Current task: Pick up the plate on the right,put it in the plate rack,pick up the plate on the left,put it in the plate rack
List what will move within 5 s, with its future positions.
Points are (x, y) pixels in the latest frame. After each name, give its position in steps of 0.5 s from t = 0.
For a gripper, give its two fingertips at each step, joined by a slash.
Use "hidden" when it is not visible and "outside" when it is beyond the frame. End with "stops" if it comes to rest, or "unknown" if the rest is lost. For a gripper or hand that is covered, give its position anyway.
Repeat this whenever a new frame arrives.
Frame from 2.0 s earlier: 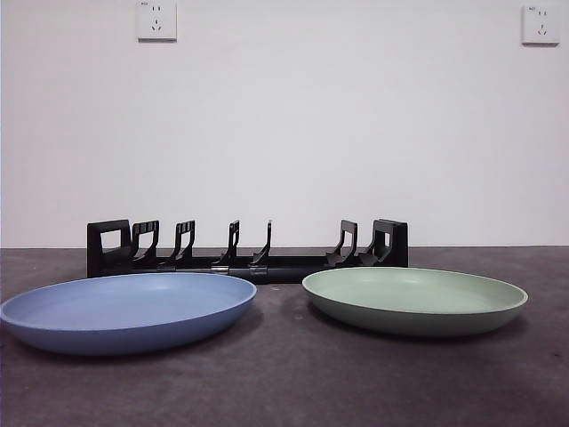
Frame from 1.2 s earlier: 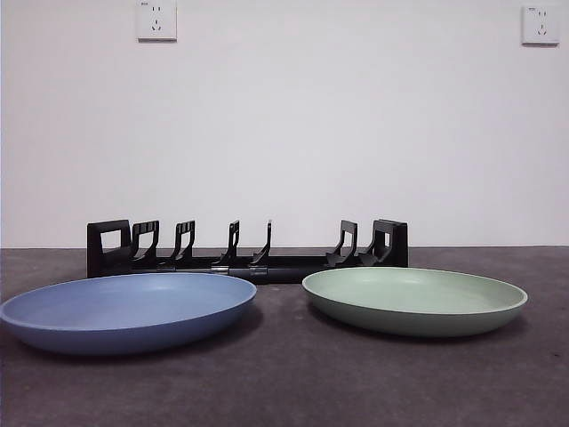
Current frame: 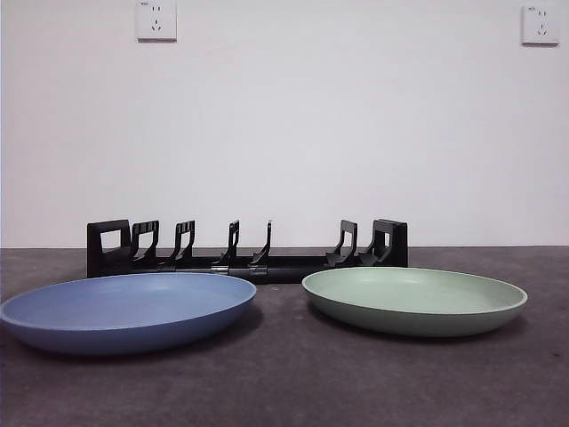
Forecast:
green plate: (414, 301) (414, 301) (414, 301) (414, 301) (414, 301) (413, 301) (396, 291) (390, 165) (389, 78) (359, 40) (358, 45)
left gripper: outside outside (36, 18)/(34, 12) (44, 17)/(42, 11) (48, 16)/(46, 11) (49, 16)/(47, 11) (65, 13)/(64, 8) (144, 17)/(144, 9) (203, 11)/(216, 1) (237, 62)/(257, 0) (258, 60)/(279, 17)
right gripper: outside outside (485, 172)/(566, 218) (468, 227)/(550, 269) (455, 278)/(524, 308) (484, 307)/(515, 311) (476, 286)/(490, 289) (470, 163)/(482, 165) (478, 75)/(489, 85) (447, 56)/(451, 74) (447, 62)/(449, 79)

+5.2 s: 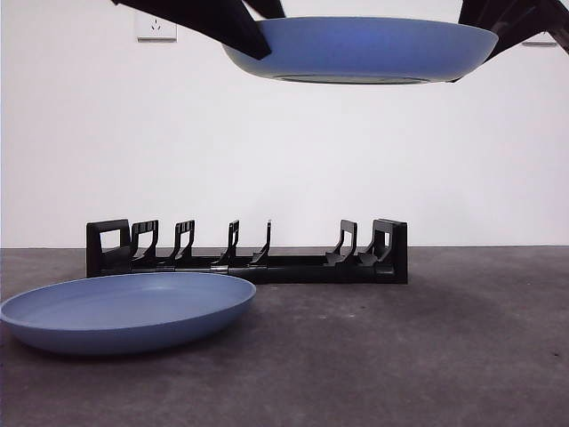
green plate: (359, 49) (350, 51) (329, 52) (283, 48) (235, 50) (186, 100) (170, 156) (168, 190) (165, 198) (170, 201) (172, 203)
left gripper: (265, 56)/(286, 25) (260, 63)/(268, 43) (257, 70)/(262, 49) (251, 37)/(251, 26) (239, 9)/(235, 7) (192, 58)/(189, 53) (175, 119)/(173, 114) (176, 156)/(174, 150) (168, 173)/(169, 167) (160, 177)/(167, 169) (150, 148)/(164, 141)
right gripper: (449, 65)/(452, 81) (441, 60)/(443, 78) (424, 25)/(435, 80) outside outside outside (520, 0)/(524, 44) (498, 0)/(503, 41) (490, 0)/(496, 40) (489, 0)/(495, 40) (483, 0)/(490, 40)

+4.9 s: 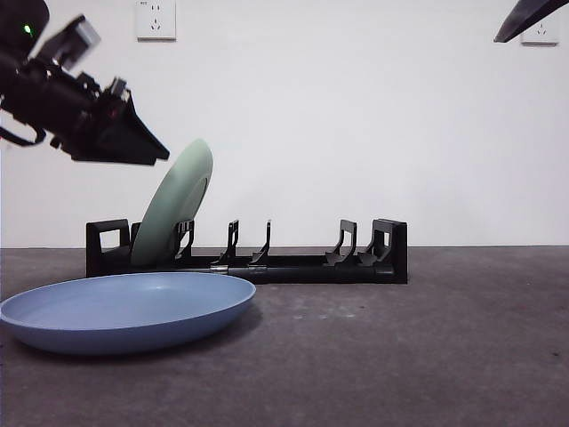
blue plate: (128, 313) (128, 313) (128, 313) (128, 313) (128, 313) (128, 313) (132, 300) (192, 190) (264, 66) (269, 67) (270, 66)
left gripper: (154, 164)/(168, 157) (140, 109)/(154, 100) outside outside outside outside outside outside (155, 119)/(193, 54) (176, 92)/(189, 51) (184, 92)/(194, 55)
right gripper: (490, 0)/(495, 41) (431, 28)/(447, 65) (298, 133)/(340, 168) (235, 235)/(285, 260) (222, 269)/(276, 291) (213, 295)/(258, 312) (243, 281)/(256, 286) (307, 179)/(317, 187) (373, 74)/(383, 89) (376, 59)/(392, 93) (378, 9)/(413, 71)

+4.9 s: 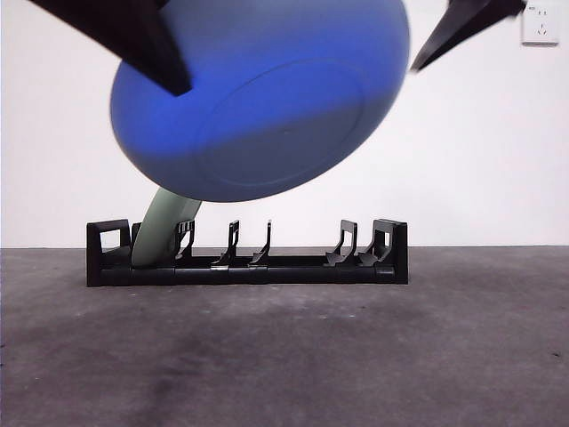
blue plate: (260, 86) (294, 15) (260, 87) (266, 143) (260, 194) (258, 200) stops
left gripper: (184, 92)/(194, 55) outside (273, 76)/(273, 69) (280, 131)/(279, 125) (274, 185)/(274, 179) (270, 198)/(271, 191) (244, 153)/(269, 150) outside outside outside outside

